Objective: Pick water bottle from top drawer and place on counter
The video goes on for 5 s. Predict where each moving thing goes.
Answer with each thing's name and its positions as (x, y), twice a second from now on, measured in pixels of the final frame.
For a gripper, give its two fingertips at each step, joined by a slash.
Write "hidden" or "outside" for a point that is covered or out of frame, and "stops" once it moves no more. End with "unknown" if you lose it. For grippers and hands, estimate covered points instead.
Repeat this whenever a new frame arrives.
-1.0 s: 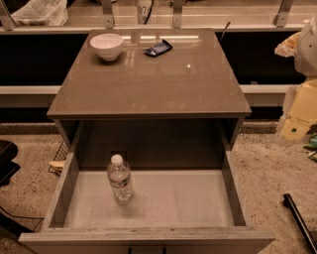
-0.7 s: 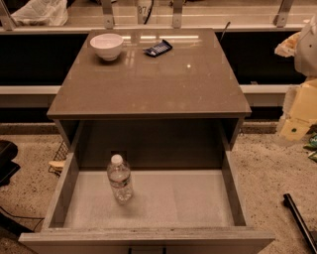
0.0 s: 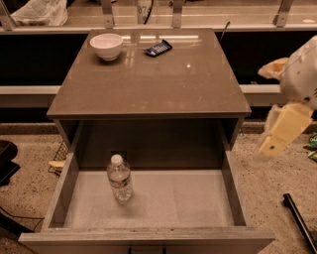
robot gripper with yellow fingers: (258, 158)/(259, 73) (221, 184)/(227, 103) (166, 191)/(182, 115) (143, 191)/(162, 116) (137, 189)/(158, 117) (129, 190)/(149, 123) (130, 197)/(143, 131) (127, 204)/(135, 139) (119, 211)/(123, 147) (106, 202)/(110, 154) (104, 195)/(107, 159)

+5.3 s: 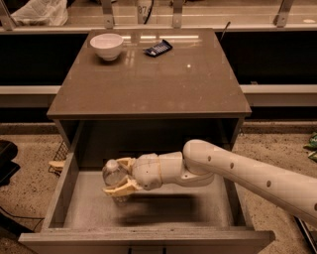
clear plastic water bottle: (116, 182) (116, 176) (115, 155) (127, 120) (138, 93) (150, 68) (161, 44) (166, 58) (167, 63) stops
robot gripper with yellow fingers: (103, 190)/(106, 163) (100, 185)/(105, 157) (97, 161)/(104, 134) (108, 120)/(114, 101) (120, 90)/(126, 75) (132, 65)/(138, 52) (144, 41)/(150, 30) (149, 54)/(154, 44) (151, 58)/(156, 49) (151, 59)/(156, 49) (149, 61)/(158, 47)

